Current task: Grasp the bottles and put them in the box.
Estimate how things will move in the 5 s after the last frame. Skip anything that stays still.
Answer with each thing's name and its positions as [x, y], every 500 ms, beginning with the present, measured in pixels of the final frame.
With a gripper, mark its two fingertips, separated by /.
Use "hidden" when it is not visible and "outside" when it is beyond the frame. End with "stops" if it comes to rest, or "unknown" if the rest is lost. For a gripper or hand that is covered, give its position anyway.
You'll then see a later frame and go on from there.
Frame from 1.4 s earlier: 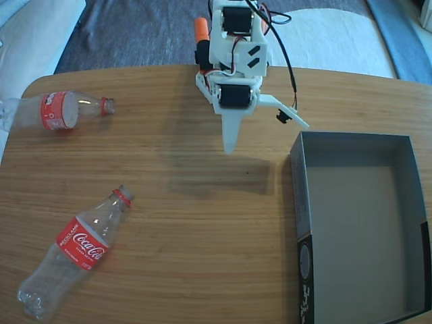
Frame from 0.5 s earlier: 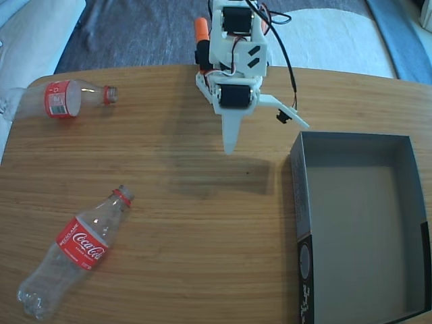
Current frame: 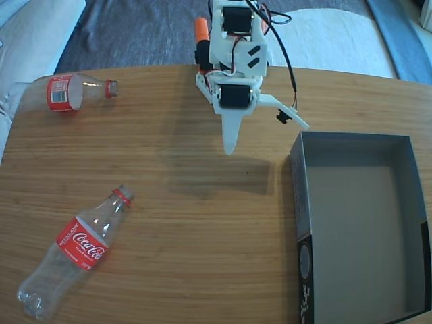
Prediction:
clear Coca-Cola bottle: [59, 94] [56, 102] [54, 109] [52, 117] [53, 113] [56, 103] [57, 97] [57, 97] [56, 100] [54, 111] [52, 116]
gripper: [229, 151]/[229, 151] [229, 151]/[229, 151] [229, 148]/[229, 148] [202, 152]/[202, 158] [161, 129]/[176, 157] [132, 131]/[162, 158] [109, 161]/[140, 192] [100, 176]/[132, 213] [103, 186]/[139, 218] [105, 201]/[142, 231] [101, 201]/[131, 228]

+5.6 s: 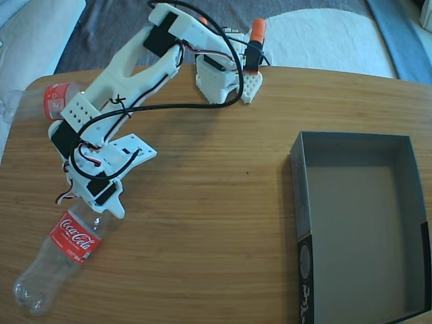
clear Coca-Cola bottle: [68, 248] [62, 245] [71, 242] [75, 253] [93, 263] [174, 260] [316, 237] [374, 217] [379, 225] [358, 240] [348, 245]
clear Coca-Cola bottle: [55, 102] [58, 95] [56, 102] [53, 112] [53, 115] [56, 104] [57, 98] [56, 101] [55, 107] [53, 112] [53, 112]
gripper: [103, 201]/[117, 215] [103, 200]/[112, 209] [118, 192]/[126, 200] [127, 194]/[136, 203] [163, 209]/[172, 220] [231, 188]/[244, 197] [316, 154]/[332, 157] [353, 126]/[367, 126] [354, 147]/[366, 148] [339, 165]/[351, 167] [333, 166]/[345, 168]

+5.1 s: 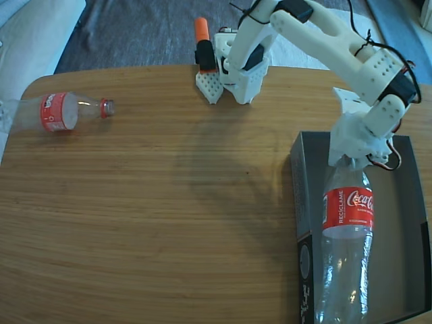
clear Coca-Cola bottle: [347, 245] [354, 235] [354, 236] [353, 239] [350, 242] [344, 243] [338, 243] [345, 243] stops
clear Coca-Cola bottle: [53, 112] [56, 104] [56, 101] [57, 100] [56, 103] [53, 113] [53, 116] [54, 110] [56, 104] stops
gripper: [333, 165]/[345, 168] [332, 157]/[343, 159] [338, 161]/[349, 163] [336, 162]/[347, 163] [333, 167]/[359, 171] [330, 172]/[361, 177] [327, 158]/[361, 166] [284, 162]/[319, 184] [160, 151]/[168, 188] [115, 118]/[118, 150] [109, 94]/[109, 123]

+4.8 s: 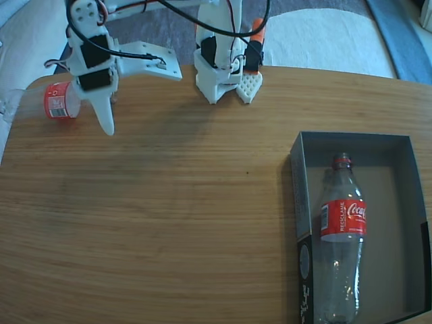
clear Coca-Cola bottle: [56, 101] [56, 102] [56, 102] [55, 105] [55, 105] [54, 108] [54, 107] [52, 101] [45, 101] [29, 111] [7, 144]
gripper: [107, 102]/[110, 131] [112, 79]/[105, 106] [108, 71]/[101, 97] [96, 83]/[88, 108] [99, 89]/[92, 115] [95, 95]/[86, 127] [99, 96]/[90, 127] [100, 97]/[96, 110] [99, 97]/[96, 107] [82, 105]/[80, 114] [63, 136]/[62, 147]

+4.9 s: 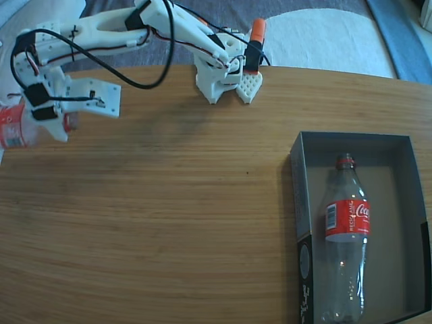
clear Coca-Cola bottle: [7, 128] [6, 196] [31, 235] [53, 255] [118, 272] [183, 288] [266, 286] [367, 264] [421, 236] [430, 228] [420, 235]
gripper: [66, 124]/[65, 135] [76, 177]/[79, 190] [108, 204]/[113, 217] [133, 216]/[140, 229] [176, 207]/[186, 219] [230, 214]/[245, 223] [284, 209]/[301, 215] [346, 189]/[362, 190] [401, 150]/[414, 147] [401, 159]/[414, 157] [391, 169]/[403, 168]

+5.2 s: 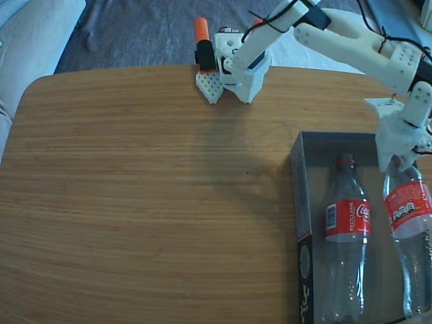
clear Coca-Cola bottle: [346, 242] [346, 242] [346, 242] [346, 242] [346, 242] [345, 242] [344, 242] [334, 242] stops
clear Coca-Cola bottle: [414, 237] [416, 229] [408, 233] [403, 236] [403, 237] [400, 238] [390, 243] [377, 245] [381, 244] [386, 244] [390, 243]
gripper: [387, 171]/[398, 169] [383, 167]/[394, 166] [380, 169]/[390, 167] [376, 171]/[386, 170] [375, 172]/[386, 171] [375, 172]/[391, 171] [371, 180]/[398, 181] [356, 185]/[386, 190] [339, 171]/[372, 176] [315, 183]/[353, 195] [241, 179]/[267, 205]

